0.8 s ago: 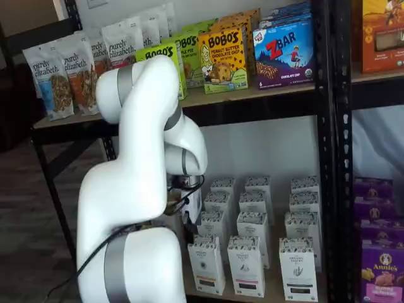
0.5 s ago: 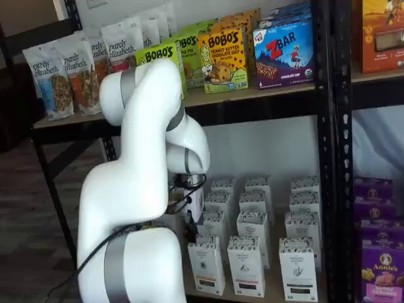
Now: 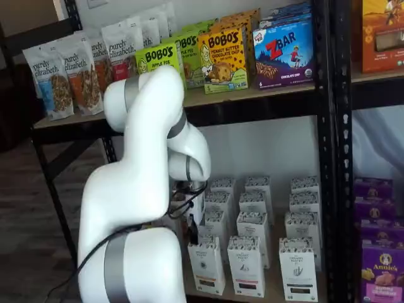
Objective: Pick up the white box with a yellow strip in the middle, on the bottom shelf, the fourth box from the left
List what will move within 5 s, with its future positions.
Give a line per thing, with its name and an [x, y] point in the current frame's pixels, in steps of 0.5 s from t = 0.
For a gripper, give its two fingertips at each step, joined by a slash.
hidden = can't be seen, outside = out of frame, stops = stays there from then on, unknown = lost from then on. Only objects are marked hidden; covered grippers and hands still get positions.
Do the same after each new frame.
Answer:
gripper: [194, 237]/[200, 220] [195, 240]/[201, 223] [199, 242]/[204, 225] [201, 245]/[206, 228] [201, 249]/[207, 232] [203, 251]/[208, 234] [203, 252]/[208, 235] [203, 251]/[207, 236] [204, 250]/[208, 236] [204, 250]/[208, 237] [204, 250]/[207, 240]

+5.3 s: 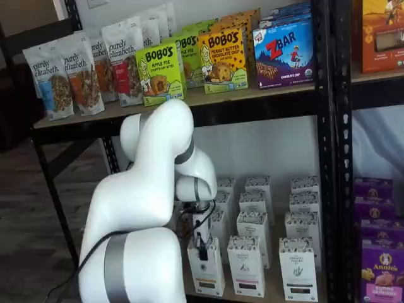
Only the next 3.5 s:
white box with yellow strip: [206, 266] [204, 268] [201, 270] [197, 271] [193, 271] [189, 270] [184, 263] [179, 255]
gripper: [203, 251]/[207, 241] [202, 251]/[205, 241] [197, 252]/[201, 242] [193, 255]/[197, 245] [190, 256]/[194, 245] [184, 253]/[188, 242] [179, 245]/[184, 234] [174, 235]/[179, 225]

